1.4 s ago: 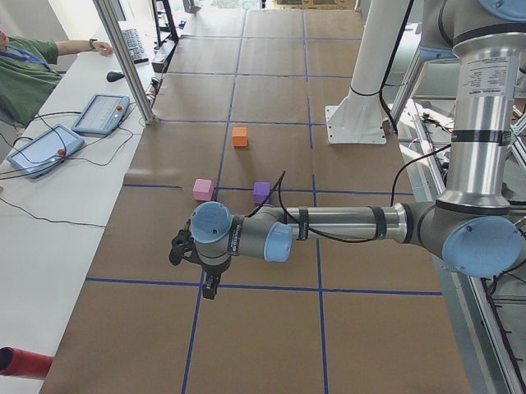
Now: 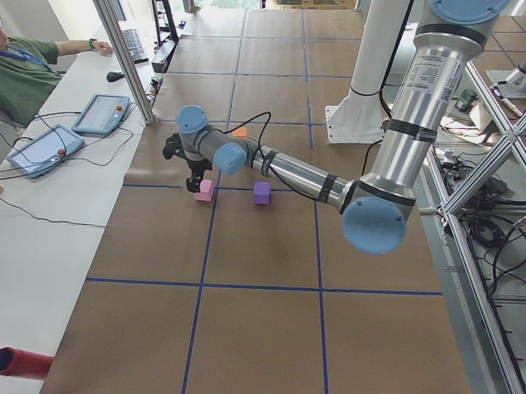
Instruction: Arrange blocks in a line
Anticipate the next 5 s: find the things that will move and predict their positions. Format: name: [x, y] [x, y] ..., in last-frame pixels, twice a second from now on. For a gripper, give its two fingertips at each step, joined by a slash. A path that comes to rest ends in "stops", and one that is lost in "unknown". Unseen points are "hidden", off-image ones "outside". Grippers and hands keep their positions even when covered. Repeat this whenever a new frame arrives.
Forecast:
orange block: [240, 137] [240, 137] [240, 137] [240, 137] [240, 138] [239, 141] [239, 144] [236, 158] [234, 176] [231, 194] [231, 195]
black robot gripper: [192, 192]/[197, 187] [209, 167]/[212, 162] [225, 143]/[227, 137] [232, 140]/[234, 133] [236, 143]/[238, 135] [236, 147]/[238, 138] [236, 150]/[238, 142] [233, 164]/[235, 156] [228, 183]/[231, 174] [224, 201]/[227, 192] [215, 196]/[219, 189]

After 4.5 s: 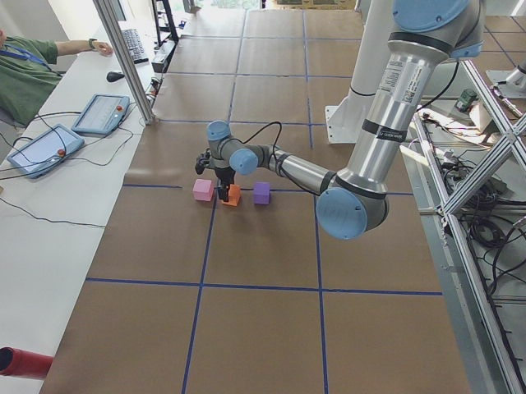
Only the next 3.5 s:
black robot gripper: [224, 202]/[227, 193] [215, 196]/[219, 189] [197, 240]/[202, 233] [184, 278]/[191, 272] [191, 284]/[197, 277] [197, 290]/[203, 283] [202, 295]/[208, 287] [201, 294]/[207, 287]

